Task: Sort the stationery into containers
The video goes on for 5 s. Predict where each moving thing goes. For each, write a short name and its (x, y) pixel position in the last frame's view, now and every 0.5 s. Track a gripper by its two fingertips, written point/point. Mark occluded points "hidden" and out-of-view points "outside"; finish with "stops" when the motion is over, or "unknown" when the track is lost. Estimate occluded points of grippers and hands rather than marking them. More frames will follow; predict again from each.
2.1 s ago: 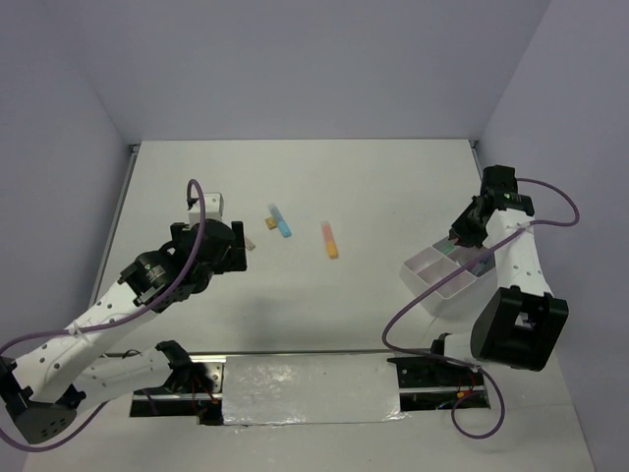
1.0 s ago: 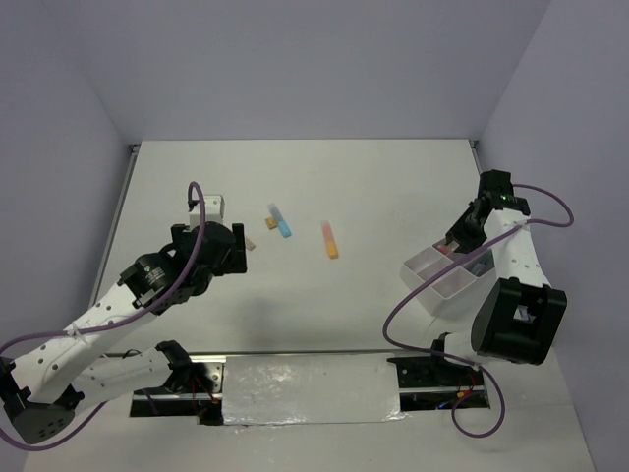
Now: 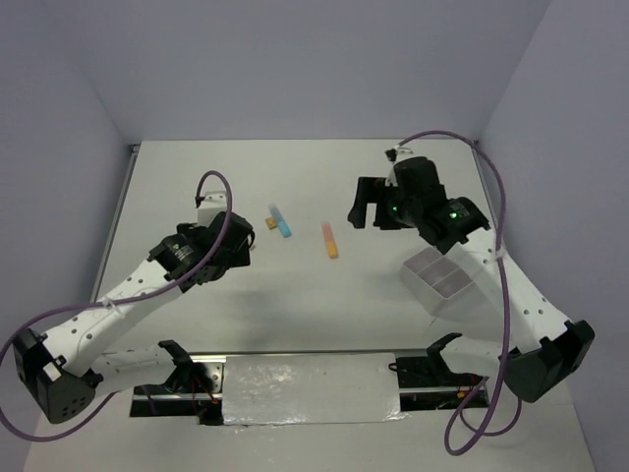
small pink and brown stapler: hidden hidden (233, 246) (233, 246) (231, 248) (226, 252) hidden (304, 244) (310, 249) (314, 252) (371, 227)
robot's left gripper: (199, 255)/(238, 250) (213, 253)/(247, 242) (217, 257)/(241, 237) (217, 253)/(236, 230) (219, 254)/(234, 236) (216, 258)/(224, 248) (238, 236)/(250, 230) (289, 244)/(298, 252) (311, 249)/(318, 259) (311, 247)/(319, 257) (286, 221)/(316, 228)
robot's right gripper: (350, 215)/(384, 215) (319, 235)/(350, 229) (310, 240)/(340, 232) (312, 247)/(342, 238) (312, 251)/(340, 240) (311, 251)/(339, 241) (314, 243)/(343, 237) (318, 225)/(343, 229) (310, 239)/(324, 242) (307, 247)/(314, 248) (358, 217)/(368, 219)

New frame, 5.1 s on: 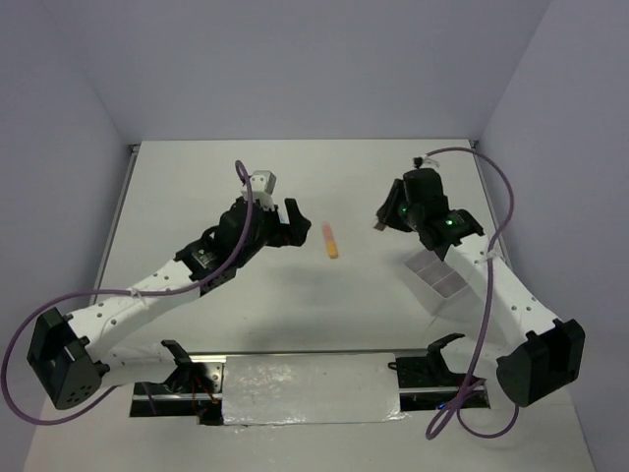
small pink and brown stapler: (381, 223) hidden hidden (422, 261) (420, 263) stops
beige eraser: hidden hidden hidden hidden hidden hidden hidden hidden (249, 241) (275, 231) (364, 231)
robot's left gripper: (277, 220)/(309, 222) (237, 255)/(272, 254) (237, 259)/(272, 259) (240, 260)/(275, 260) (241, 261)/(275, 261) (228, 258)/(261, 248) (231, 245)/(254, 231) (233, 247)/(244, 240) (237, 245)/(241, 243) (274, 224)/(278, 223) (367, 223)/(370, 225)
robot's right gripper: (378, 212)/(389, 216) (427, 233)/(438, 239) (428, 244)/(438, 249) (425, 247)/(435, 253) (417, 241)/(439, 252) (386, 213)/(411, 219) (358, 229)/(378, 227) (358, 229)/(378, 226) (356, 229)/(376, 227) (357, 224)/(380, 224) (454, 198)/(487, 211)

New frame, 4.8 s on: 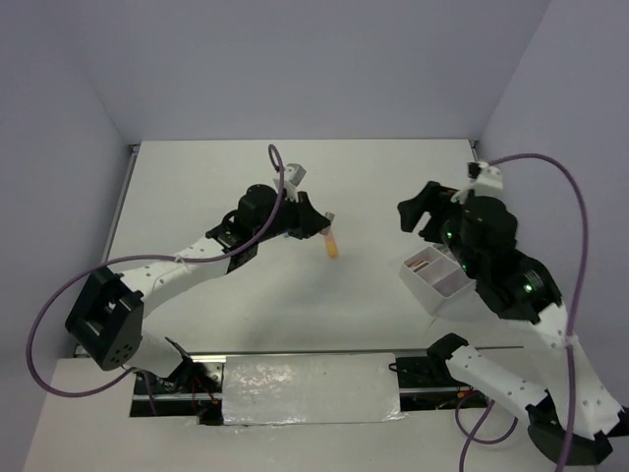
beige eraser: (327, 223) (409, 240) hidden hidden hidden hidden hidden hidden hidden hidden hidden
robot's left gripper: (325, 220)/(328, 221) (410, 236)/(412, 239) (441, 254)/(443, 257) (433, 262)/(435, 265) (432, 252)/(445, 268) (343, 187)/(370, 189) (264, 210)/(285, 204) (257, 220)/(273, 215) (262, 224)/(276, 219) (266, 223)/(270, 222) (326, 204)/(331, 204)
robot's right gripper: (400, 202)/(430, 209) (465, 209)/(499, 222) (451, 221)/(485, 230) (451, 223)/(486, 232) (448, 225)/(483, 232) (436, 223)/(471, 230) (428, 222)/(462, 227) (425, 221)/(459, 227) (418, 219)/(453, 224) (413, 218)/(448, 222) (416, 215)/(451, 219)

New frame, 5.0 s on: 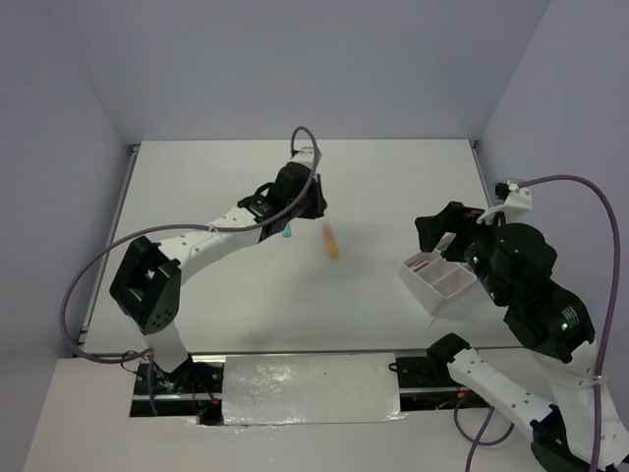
small yellow eraser: hidden (423, 235) hidden hidden hidden (431, 280) stops
robot's left gripper: (319, 203)/(324, 204) (409, 230)/(412, 233) (438, 254)/(440, 257) (439, 259)/(443, 264) (437, 255)/(446, 268) (438, 261)/(442, 266) (418, 249)/(429, 262) (340, 198)/(362, 204) (270, 204)/(284, 202) (271, 211)/(284, 209) (275, 212)/(284, 211)
robot's right gripper: (415, 215)/(450, 220) (427, 215)/(462, 220) (434, 218)/(469, 223) (435, 218)/(470, 223) (435, 218)/(471, 223) (435, 219)/(471, 223) (434, 219)/(469, 224) (425, 220)/(460, 223) (415, 220)/(450, 222) (414, 219)/(449, 221) (408, 220)/(443, 222)

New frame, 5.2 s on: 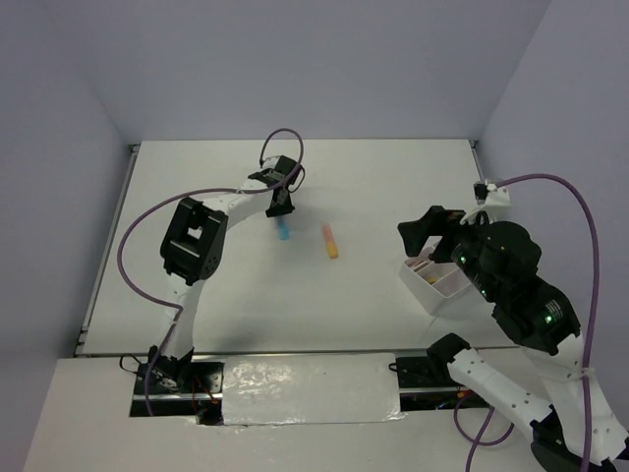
blue highlighter: (281, 222) (299, 222) (317, 221) (322, 220) (325, 221) (328, 221) (331, 219) (336, 215) (341, 215) stops
robot's left gripper: (275, 215)/(283, 213) (294, 201)/(301, 195) (307, 210)/(313, 203) (313, 213)/(319, 206) (311, 212)/(316, 205) (316, 212)/(320, 205) (310, 224)/(326, 202) (305, 200)/(328, 183) (328, 208)/(346, 201) (338, 206)/(350, 199) (338, 210)/(347, 200)
robot's right gripper: (398, 221)/(434, 222) (340, 245)/(365, 243) (319, 236)/(334, 232) (317, 233)/(327, 231) (323, 231)/(329, 230) (329, 229)/(335, 228) (331, 228)/(337, 226) (344, 226)/(350, 224) (342, 223)/(349, 220) (348, 223)/(355, 221) (349, 218)/(356, 215)

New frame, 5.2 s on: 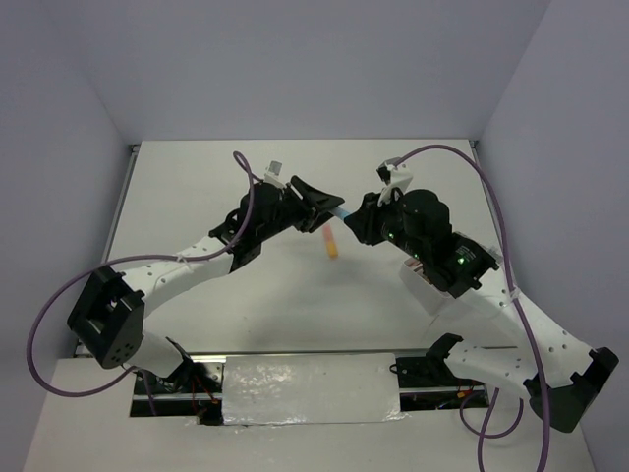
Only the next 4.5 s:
blue highlighter: (343, 214) (337, 216) (333, 216) (336, 211) (346, 211) (363, 214) (421, 233) hidden hidden hidden
robot's left gripper: (335, 214)/(342, 201) (334, 212)/(337, 196) (329, 219)/(329, 205) (333, 211)/(331, 199) (346, 225)/(352, 197) (319, 225)/(333, 199) (266, 236)/(293, 220) (262, 265)/(290, 256) (270, 265)/(296, 257) (270, 265)/(297, 257)
robot's right gripper: (347, 215)/(353, 213) (341, 205)/(348, 202) (336, 213)/(342, 212) (336, 208)/(343, 206) (341, 204)/(348, 202) (358, 204)/(366, 203) (419, 215)/(428, 216) (439, 260)/(448, 263) (464, 264)/(472, 269) (463, 267)/(476, 275)

